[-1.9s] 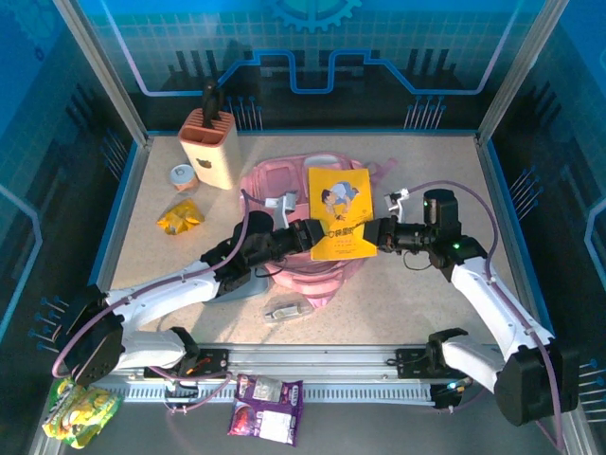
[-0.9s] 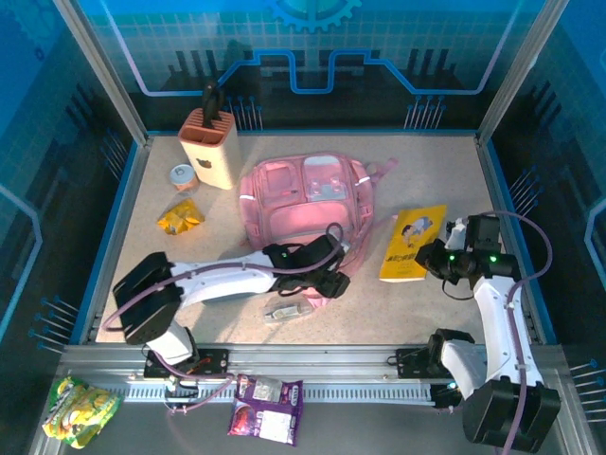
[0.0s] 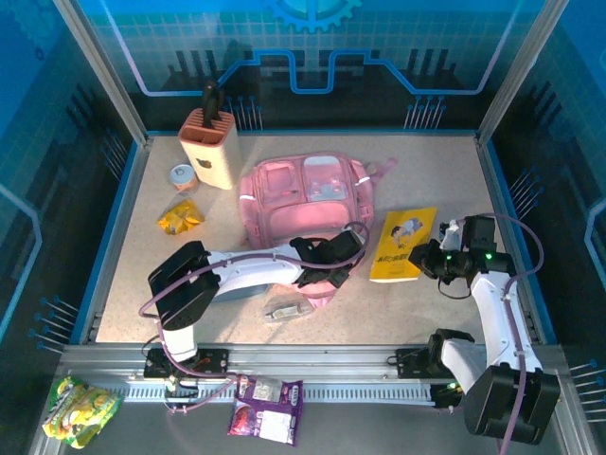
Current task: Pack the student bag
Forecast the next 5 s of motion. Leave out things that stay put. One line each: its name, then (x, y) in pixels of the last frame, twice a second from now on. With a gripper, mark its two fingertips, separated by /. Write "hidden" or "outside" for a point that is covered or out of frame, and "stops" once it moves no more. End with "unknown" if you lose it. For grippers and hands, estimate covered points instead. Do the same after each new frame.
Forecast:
yellow book: (402, 245) (398, 247) (368, 238) (337, 229) (313, 221) (314, 218) (314, 216) (314, 213) hidden hidden hidden
robot's left gripper: (335, 261)/(340, 265) (337, 241)/(338, 241) (330, 206)/(330, 206) (333, 200)/(333, 200) (332, 197)/(333, 197) (332, 194)/(332, 194) (334, 195)/(334, 196) (333, 203)/(335, 204) (286, 223)/(306, 227) (225, 239)/(241, 229) (240, 234)/(252, 224)
robot's right gripper: (408, 257)/(411, 259) (405, 260)/(407, 262) (364, 266)/(367, 268) (335, 247)/(338, 248) (322, 228)/(334, 236) (337, 253)/(346, 256) (329, 245)/(330, 246) (340, 243)/(348, 244) (356, 268)/(368, 268) (322, 298)/(336, 295) (312, 296)/(328, 294)

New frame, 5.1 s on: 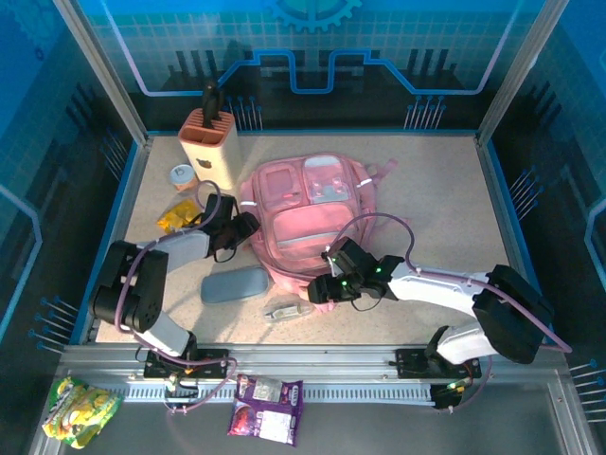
pink backpack: (310, 225) (310, 210) (321, 202) (330, 198) (335, 198) stops
robot's left gripper: (242, 234)/(254, 225) (259, 226)/(259, 225) (295, 235)/(295, 235) (311, 240)/(311, 240) (318, 243)/(319, 243) (325, 246)/(325, 246) stops
robot's right gripper: (311, 295)/(328, 293) (324, 270)/(343, 270) (359, 224)/(384, 229) (343, 258)/(365, 255) (334, 258)/(345, 256) (339, 254)/(350, 254) (341, 256)/(353, 256) (345, 254)/(355, 253) (345, 254)/(355, 253) (343, 255)/(353, 253) (348, 254)/(349, 254)

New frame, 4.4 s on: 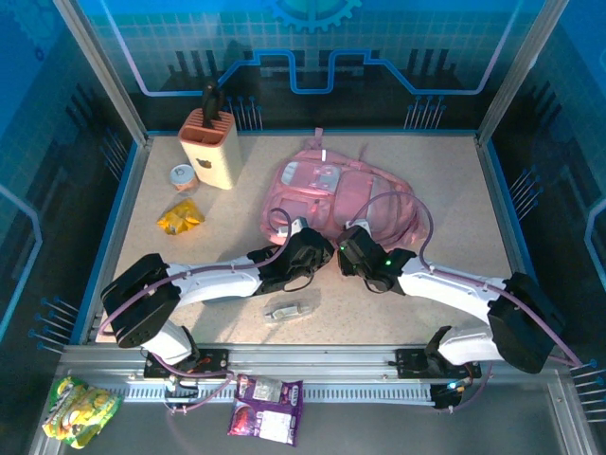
pink backpack: (339, 202) (336, 203) (333, 204) (333, 205) (344, 209) (344, 209) (344, 209) (344, 209) (338, 214) (328, 210) (327, 212)
robot's left gripper: (330, 247)/(330, 247) (328, 247)/(328, 247) (313, 238)/(313, 238) (301, 229)/(301, 229) (294, 236)/(305, 228) (305, 275)/(318, 262) (330, 270)/(336, 260) (330, 264)/(330, 263) (303, 250)/(303, 250) (280, 235)/(280, 235) (281, 251)/(293, 244)
robot's right gripper: (345, 254)/(354, 253) (348, 253)/(349, 253) (360, 263)/(361, 263) (370, 271)/(371, 271) (344, 281)/(345, 281) (344, 281)/(345, 281) (344, 282)/(344, 281) (345, 281)/(346, 281) (357, 278)/(358, 278) (346, 280)/(347, 280) (341, 277)/(341, 276)

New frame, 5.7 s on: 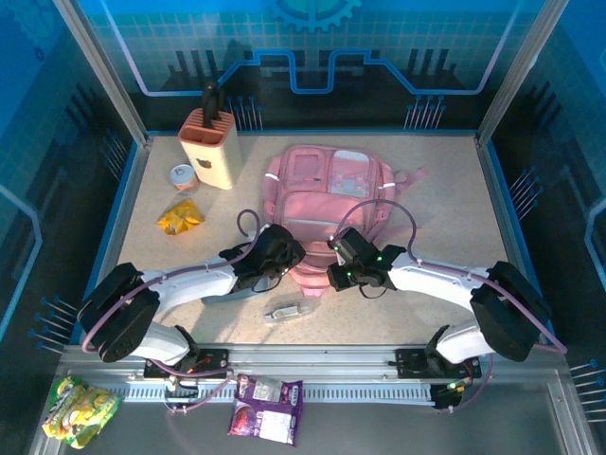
robot's left gripper: (292, 258)/(300, 252) (295, 263)/(302, 254) (293, 267)/(302, 254) (295, 263)/(296, 263) (278, 246)/(278, 246) (279, 235)/(279, 235) (269, 237)/(285, 228) (296, 273)/(313, 260) (306, 277)/(319, 264) (311, 273)/(318, 265) (305, 261)/(305, 261)
robot's right gripper: (333, 277)/(337, 276) (336, 276)/(336, 275) (336, 276)/(336, 275) (339, 274)/(340, 274) (359, 262)/(360, 262) (359, 272)/(360, 272) (340, 281)/(341, 281) (338, 281)/(339, 280) (338, 280)/(338, 280) (339, 280)/(339, 280) (353, 271)/(354, 271)

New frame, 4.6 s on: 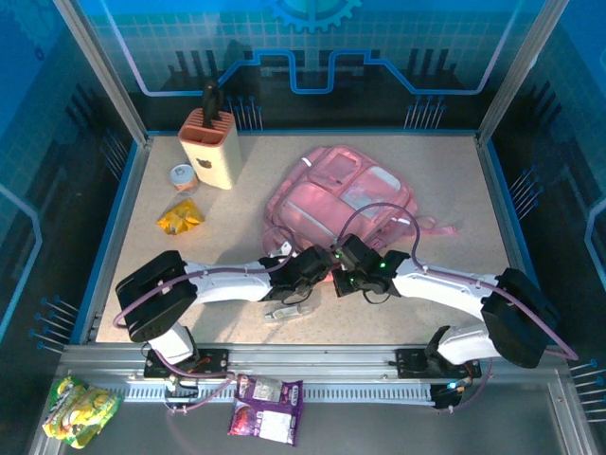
pink backpack: (336, 214) (332, 214) (328, 213) (324, 212) (325, 212) (326, 211) (330, 212) (334, 212) stops
robot's left gripper: (315, 269)/(316, 268) (297, 257)/(297, 257) (282, 253)/(283, 252) (287, 262)/(299, 257) (308, 264)/(325, 259) (320, 271)/(337, 267) (320, 273)/(331, 270) (306, 259)/(317, 256) (294, 243)/(314, 241) (322, 254)/(342, 254) (311, 247)/(326, 243)
robot's right gripper: (340, 279)/(341, 279) (361, 266)/(361, 266) (367, 260)/(368, 260) (358, 244)/(379, 243) (358, 232)/(380, 236) (366, 229)/(378, 235) (373, 229)/(373, 229) (372, 224)/(372, 225) (366, 223)/(366, 224) (365, 221)/(376, 230) (357, 225)/(382, 224)

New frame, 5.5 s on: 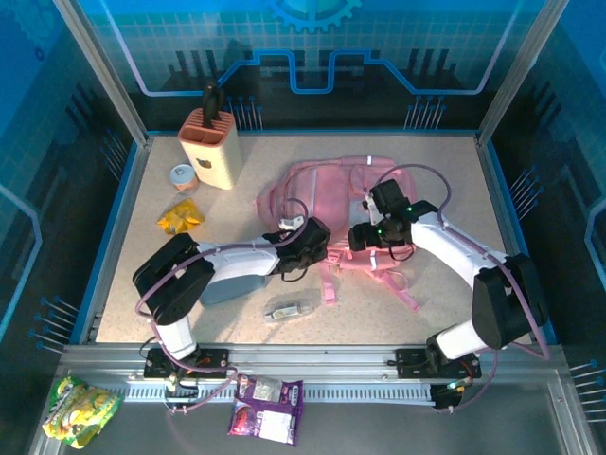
robot's left gripper: (309, 252)/(318, 249) (289, 235)/(301, 231) (292, 232)/(304, 227) (288, 236)/(301, 231) (300, 242)/(312, 241) (310, 236)/(323, 240) (312, 230)/(324, 235) (313, 227)/(317, 229) (310, 223)/(313, 224) (302, 219)/(304, 220) (324, 233)/(326, 234)
robot's right gripper: (355, 243)/(380, 240) (347, 249)/(368, 242) (340, 253)/(355, 243) (348, 247)/(352, 243) (345, 234)/(346, 234) (343, 234)/(344, 233) (339, 232)/(340, 232) (338, 231)/(339, 231) (338, 230)/(339, 230) (344, 231)/(345, 230) (375, 224)/(376, 224)

